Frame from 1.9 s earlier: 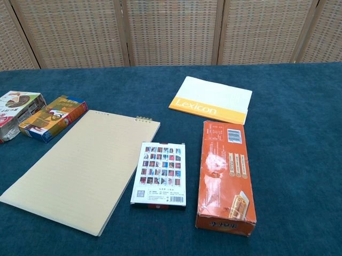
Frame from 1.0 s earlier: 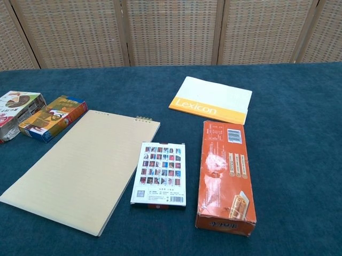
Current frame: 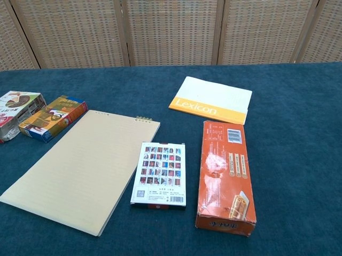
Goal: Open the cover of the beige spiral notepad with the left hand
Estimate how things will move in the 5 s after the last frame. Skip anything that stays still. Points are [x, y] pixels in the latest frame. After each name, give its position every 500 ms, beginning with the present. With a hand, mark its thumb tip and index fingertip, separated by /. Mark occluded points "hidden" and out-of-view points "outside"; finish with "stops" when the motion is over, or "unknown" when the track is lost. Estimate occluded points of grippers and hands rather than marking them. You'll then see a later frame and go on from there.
beige spiral notepad: [85, 171] [85, 171] [85, 171] [85, 171] [85, 171] [85, 171] [86, 171] [86, 171] [90, 168] [96, 162] [103, 152]
left robot hand: outside outside [1, 212]/[28, 145] [8, 219]/[49, 156] [26, 219]/[65, 160] [35, 219]/[74, 162] [41, 219]/[80, 163] [45, 219]/[85, 165] [52, 214]/[89, 163] [59, 203]/[95, 158] [72, 189]/[107, 150]

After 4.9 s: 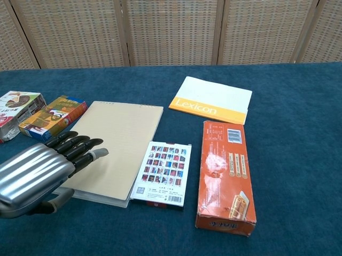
beige spiral notepad: [103, 153] [105, 147] [104, 145] [103, 145] [102, 145] [100, 145] [97, 146] [90, 148] [82, 159] [64, 174] [47, 189]
left robot hand: [72, 191]/[107, 151] [75, 176]/[107, 141] [74, 168]/[105, 135] [73, 157]/[101, 123] [71, 144]/[93, 117] [68, 131]/[81, 121] [62, 127]/[74, 115] [55, 127]/[69, 115] [50, 142]/[65, 129] [26, 161]/[43, 148] [7, 178]/[18, 165]

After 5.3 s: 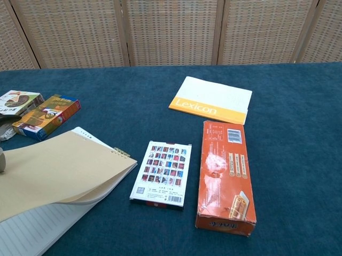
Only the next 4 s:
beige spiral notepad: [38, 196] [29, 208] [21, 211] [32, 191] [54, 172] [70, 164] [82, 160] [93, 157] [95, 158]
left robot hand: [0, 186]/[1, 172] outside outside [22, 92]/[48, 89] [47, 84]/[71, 75] [84, 75]/[103, 62] [108, 78]/[127, 56] [126, 86]/[147, 49] [124, 91]/[146, 37]

